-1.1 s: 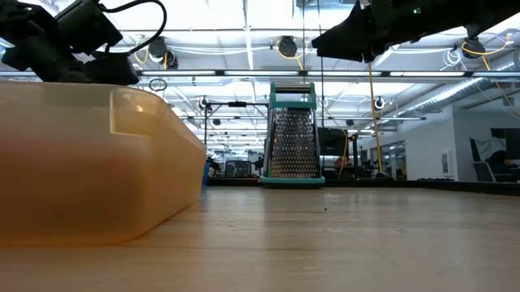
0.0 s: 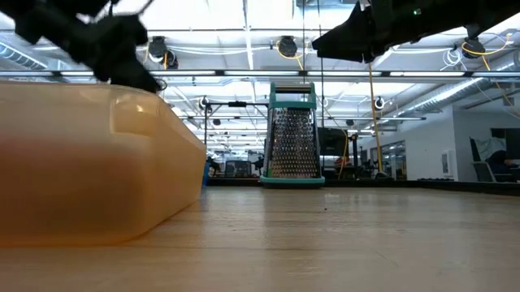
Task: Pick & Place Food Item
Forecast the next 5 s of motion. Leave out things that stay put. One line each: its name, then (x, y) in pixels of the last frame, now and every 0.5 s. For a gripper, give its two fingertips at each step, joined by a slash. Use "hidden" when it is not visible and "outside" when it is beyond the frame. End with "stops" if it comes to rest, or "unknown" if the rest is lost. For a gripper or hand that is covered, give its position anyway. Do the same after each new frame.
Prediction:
robot's left gripper: (163, 105)/(161, 93) (139, 29)/(133, 11) (130, 56)/(123, 39) (136, 79)/(130, 64) (137, 83)/(132, 68) (136, 95)/(131, 80) (135, 88)/(125, 72) stops
robot's right gripper: (315, 45)/(318, 52) (360, 24)/(356, 34) (398, 29)/(392, 40) (408, 30)/(401, 43) (413, 51)/(406, 63) (409, 63)/(402, 73) (432, 55)/(411, 66) (429, 63)/(409, 76) stops

